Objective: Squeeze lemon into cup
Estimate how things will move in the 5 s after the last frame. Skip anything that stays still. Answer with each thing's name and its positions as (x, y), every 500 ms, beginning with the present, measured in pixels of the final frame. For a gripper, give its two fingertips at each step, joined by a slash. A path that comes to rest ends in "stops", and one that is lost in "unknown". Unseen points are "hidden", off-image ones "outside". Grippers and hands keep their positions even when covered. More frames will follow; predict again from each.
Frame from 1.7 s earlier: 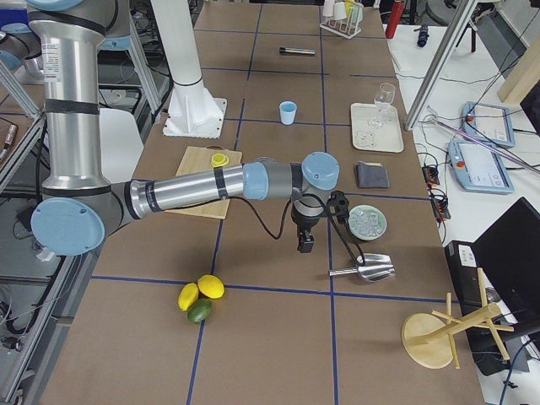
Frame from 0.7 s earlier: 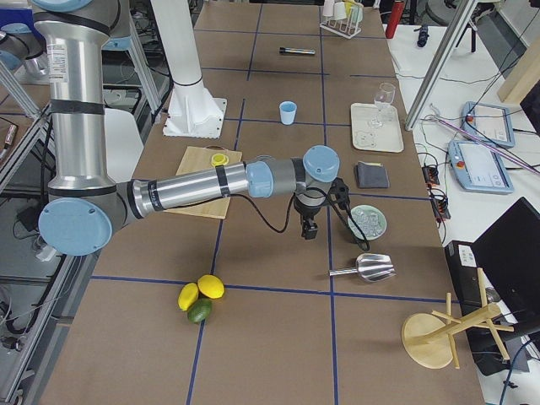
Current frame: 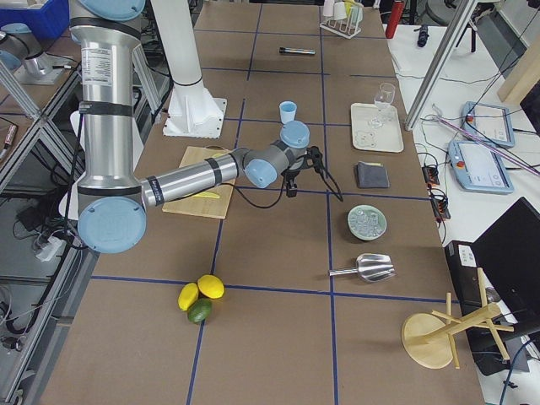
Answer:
robot's right gripper: (283, 172)/(288, 193) (253, 146)/(252, 165) (225, 148)/(221, 166) (213, 152)/(209, 169) (221, 152)/(216, 168) (228, 148)/(223, 163) (228, 152)/(223, 166) (228, 150)/(223, 165) (226, 153)/(221, 168) stops

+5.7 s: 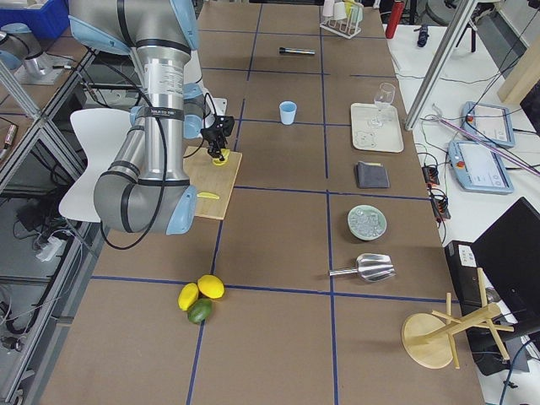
lemon slice: (224, 154) (226, 151) (227, 148) (233, 142) (249, 123) (268, 111) (288, 99) (290, 101) (290, 105) (290, 108) hidden
robot's right gripper: (225, 153)/(223, 161) (225, 152)/(223, 158) (225, 151)/(224, 156) (230, 145)/(228, 150) (248, 126)/(246, 131) (277, 106)/(275, 111) (289, 99)/(286, 104) (290, 101)/(287, 107) (291, 101)/(287, 109) (292, 99)/(286, 110) (292, 96)/(285, 110)

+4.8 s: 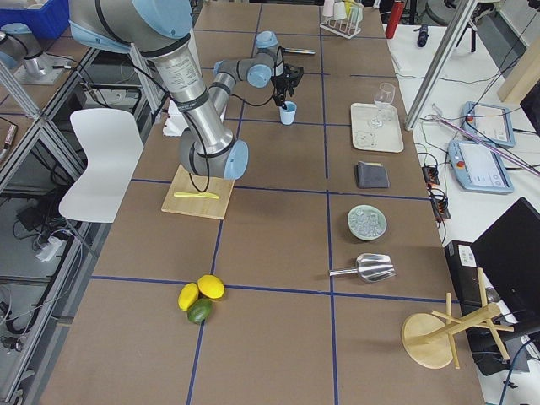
robot's left gripper: outside (302, 8)/(300, 10) (311, 27)/(310, 33) (309, 44)/(307, 53) (304, 46)/(302, 54) stops
robot's right gripper: (292, 96)/(285, 109) (294, 107)/(288, 123) (293, 133)/(289, 150) (285, 148)/(283, 167) stops

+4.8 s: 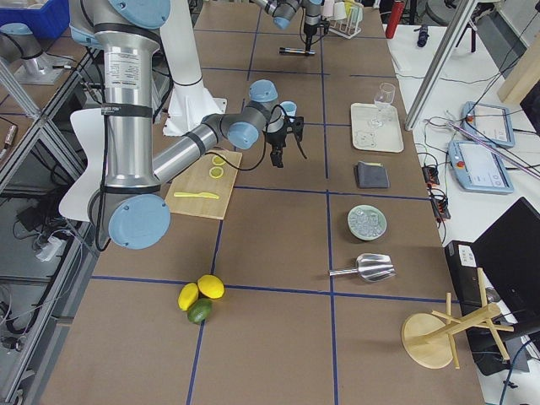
steel muddler with black tip: (297, 51) (297, 55) (297, 58) (297, 61) (297, 67) (297, 73) (298, 79) (299, 85) (297, 91) (295, 98) (292, 101)
robot's left gripper: (306, 47)/(305, 53) (307, 50)/(306, 53) (312, 49)/(311, 51) (308, 60)/(306, 62) (307, 65)/(303, 67) (313, 65)/(309, 67) (310, 69)/(306, 71) (306, 75)/(303, 78) (304, 81)/(301, 83) (302, 88)/(298, 90) (300, 90)/(296, 93)

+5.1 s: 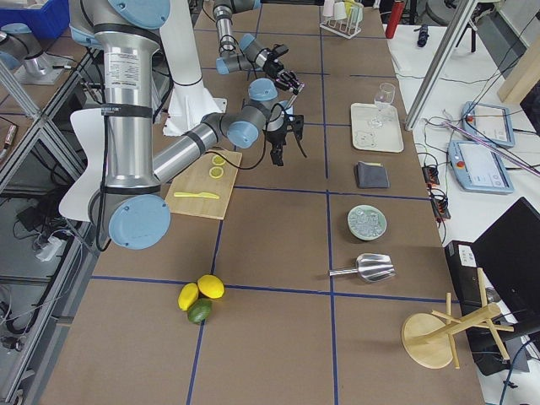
steel muddler with black tip: (291, 102) (297, 91) (302, 79) (312, 72) (324, 69) (315, 61) (306, 53) (301, 51) (298, 51) stops
robot's left gripper: (299, 91)/(296, 93) (298, 88)/(295, 91) (303, 74)/(299, 76) (323, 52)/(319, 55) (335, 62)/(332, 64) (323, 56)/(322, 59) (315, 49)/(315, 52) (309, 51)/(309, 54) (306, 51)/(306, 54) stops

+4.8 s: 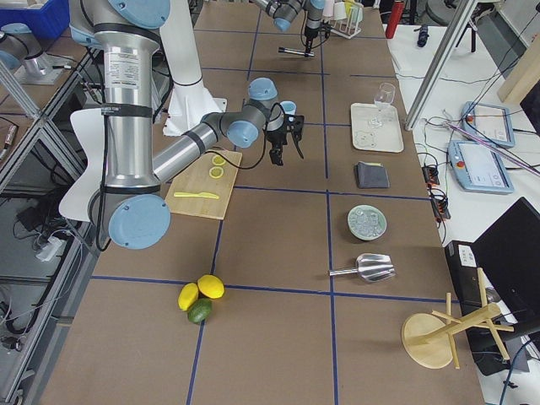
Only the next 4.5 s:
robot's left gripper: (305, 51)/(304, 54) (305, 52)/(304, 55) (305, 51)/(304, 55) (307, 49)/(306, 54) (317, 24)/(315, 30) outside/(315, 6) outside outside stops
robot's right gripper: (284, 146)/(281, 165) (284, 146)/(280, 165) (284, 146)/(280, 165) (285, 145)/(281, 164) (291, 155)/(287, 175) (298, 201)/(299, 226) (290, 247)/(296, 275) (294, 244)/(300, 273) (292, 245)/(297, 275) (289, 248)/(294, 278)

